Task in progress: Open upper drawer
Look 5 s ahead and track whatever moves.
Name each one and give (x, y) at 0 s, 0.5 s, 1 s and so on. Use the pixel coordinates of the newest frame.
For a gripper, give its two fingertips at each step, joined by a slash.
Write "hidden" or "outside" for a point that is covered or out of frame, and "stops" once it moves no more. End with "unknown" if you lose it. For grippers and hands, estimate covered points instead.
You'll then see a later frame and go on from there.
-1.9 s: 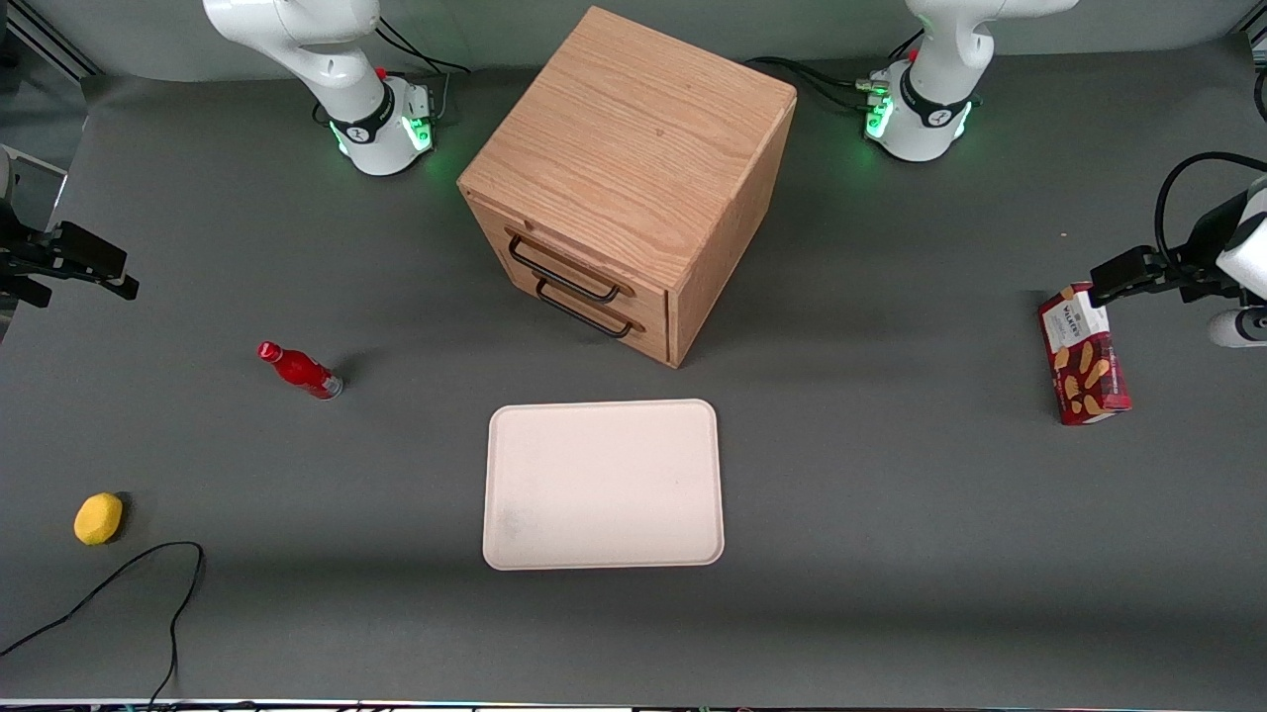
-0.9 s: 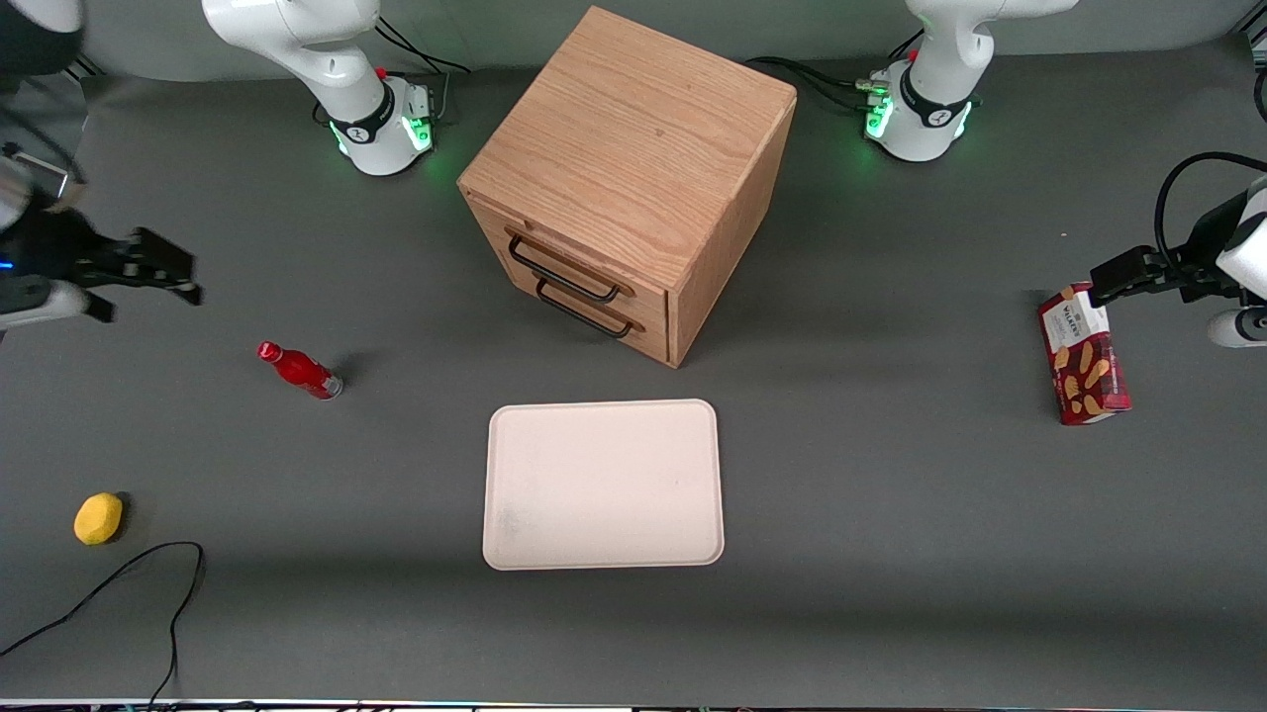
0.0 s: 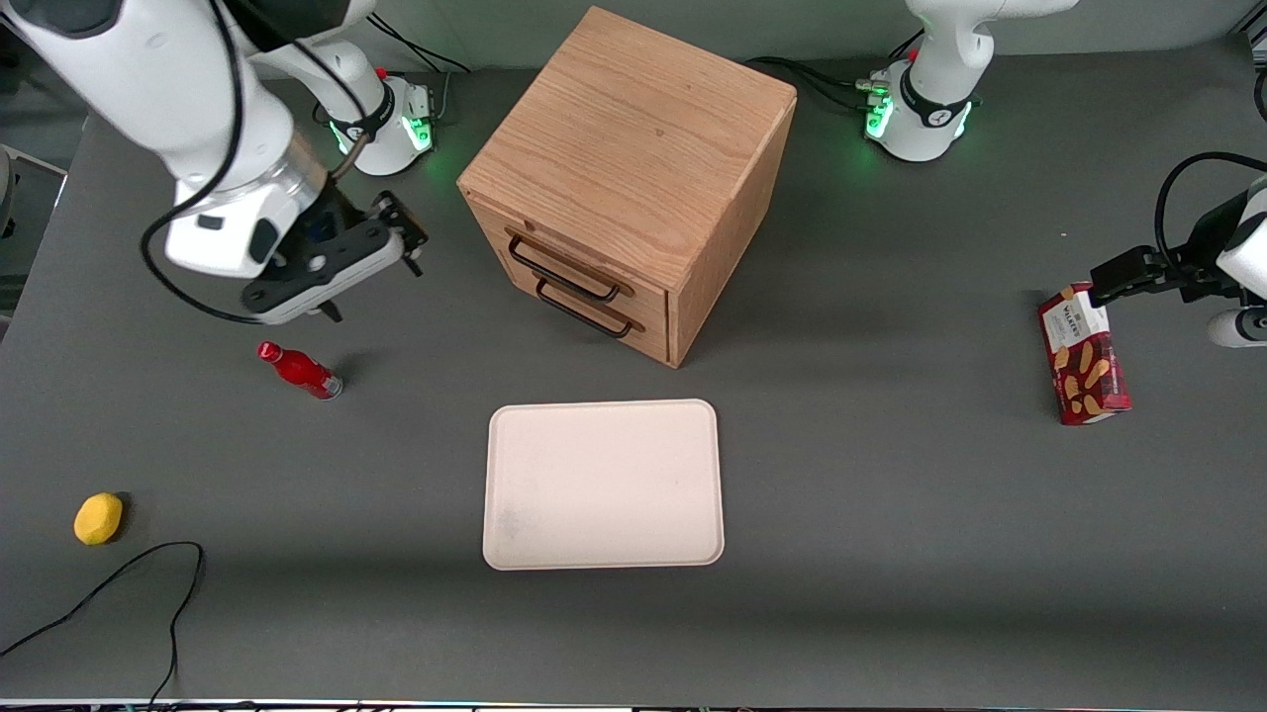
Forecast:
gripper: (340, 313)/(414, 272) (385, 293)/(455, 247) (432, 269)/(497, 219) (456, 254)/(517, 203) (484, 259)/(537, 208) (494, 289)/(541, 237) (492, 299)/(535, 244) (502, 301)/(542, 246) (513, 314)/(550, 261) (515, 321)/(553, 270) (519, 327)/(555, 276)

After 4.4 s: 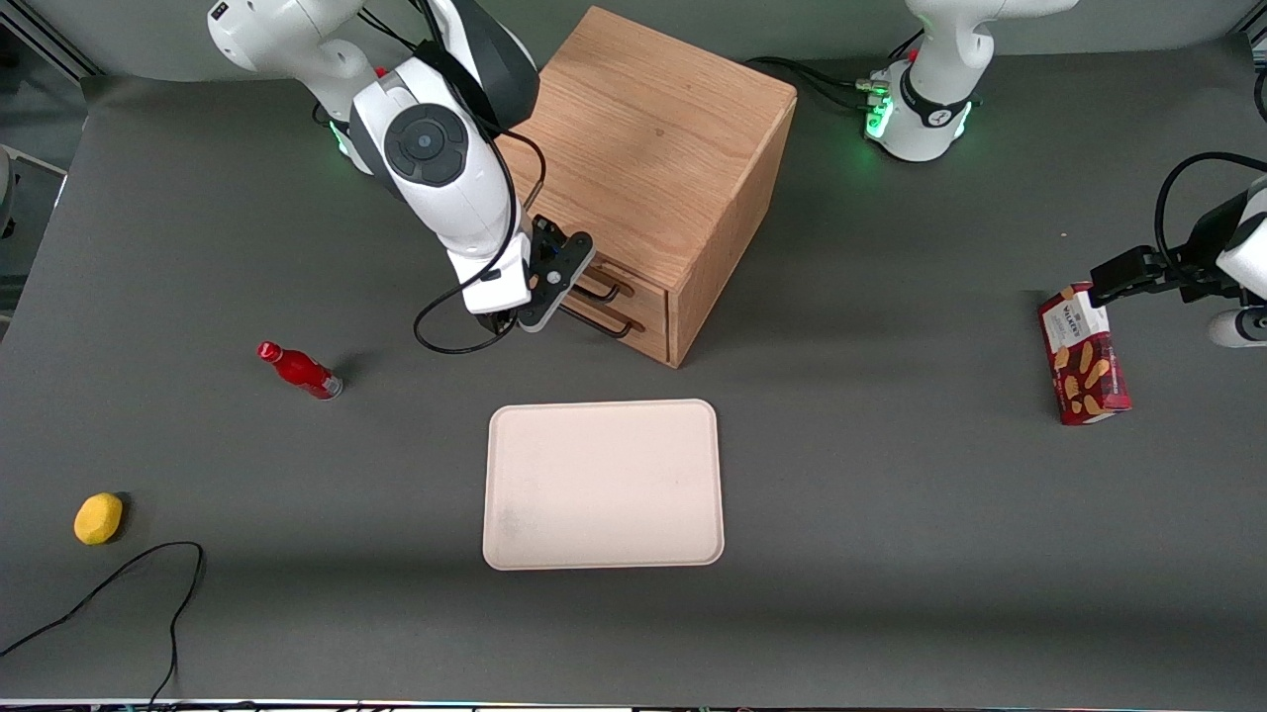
upper wooden drawer with black handle: (614, 202) (614, 202) (612, 206) (609, 208) (600, 222) (593, 235) (585, 249) (577, 260) (571, 270) (564, 280) (557, 290)
gripper: (515, 321)/(553, 269) (519, 326)/(555, 276) (522, 333)/(557, 283) (523, 337)/(558, 287) (501, 355)/(536, 304) (499, 367)/(535, 316) (492, 392)/(529, 340) (483, 406)/(520, 354) (474, 416)/(511, 361) (465, 427)/(501, 372) (456, 439)/(493, 384)

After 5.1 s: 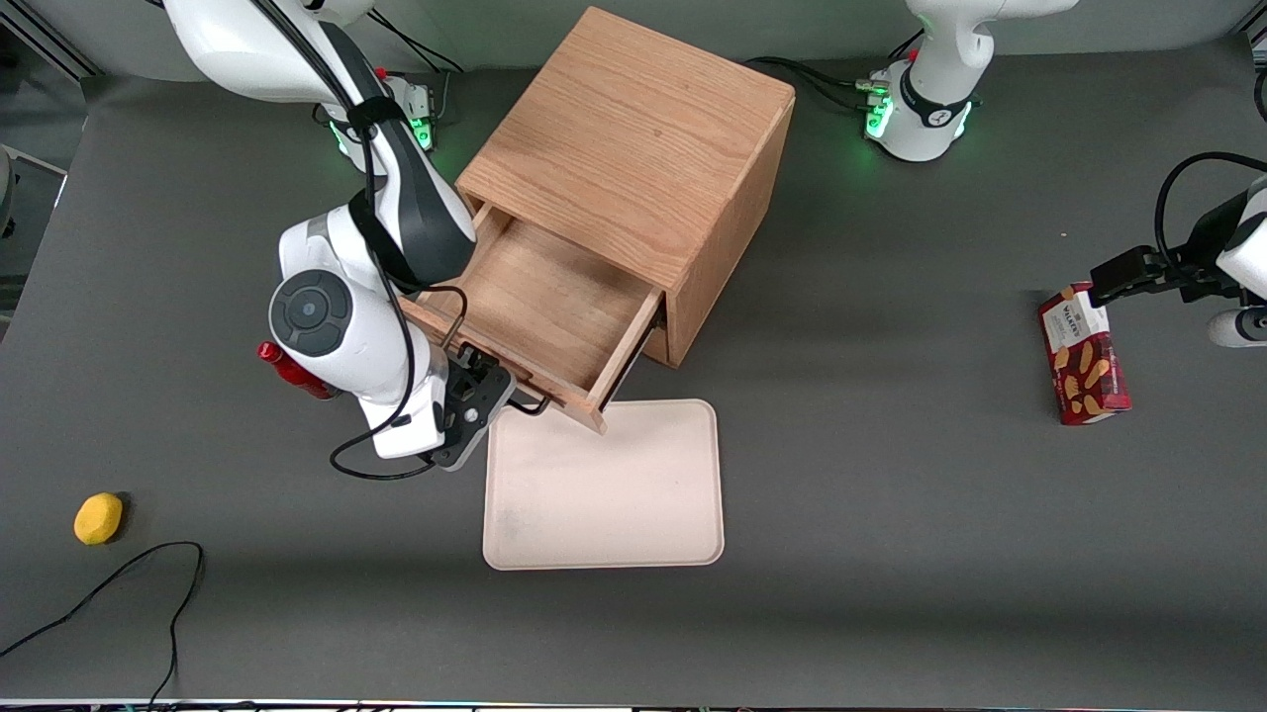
upper wooden drawer with black handle: (554, 293) (548, 304) (541, 314) (535, 323) (529, 333) stops
gripper: (451, 444)/(489, 389) (441, 455)/(480, 400) (428, 468)/(467, 413) (420, 480)/(459, 424) (410, 493)/(450, 437) (405, 490)/(444, 433) (366, 472)/(411, 412) (267, 426)/(333, 366) (167, 351)/(256, 313) (60, 286)/(147, 268) (5, 266)/(88, 259)

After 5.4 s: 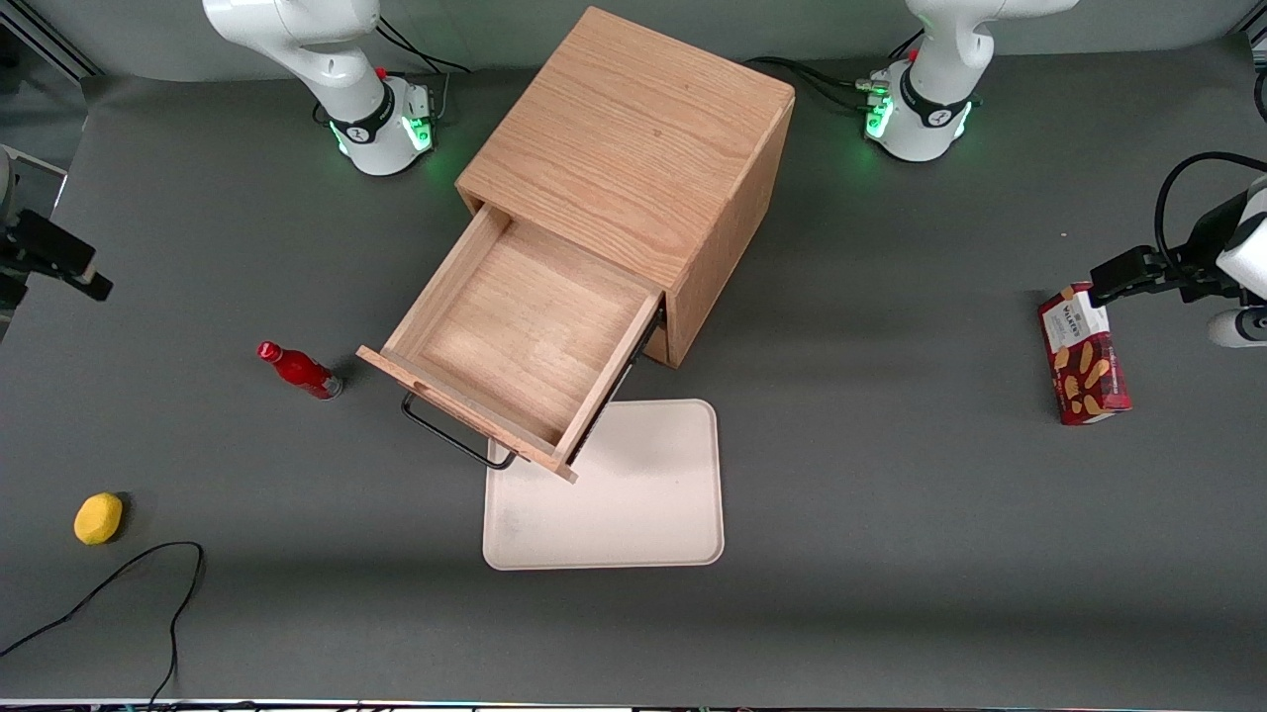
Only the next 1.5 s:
gripper: (27, 298)/(106, 295) (36, 319)/(113, 318) (45, 319)/(123, 317) (53, 320)/(131, 318)

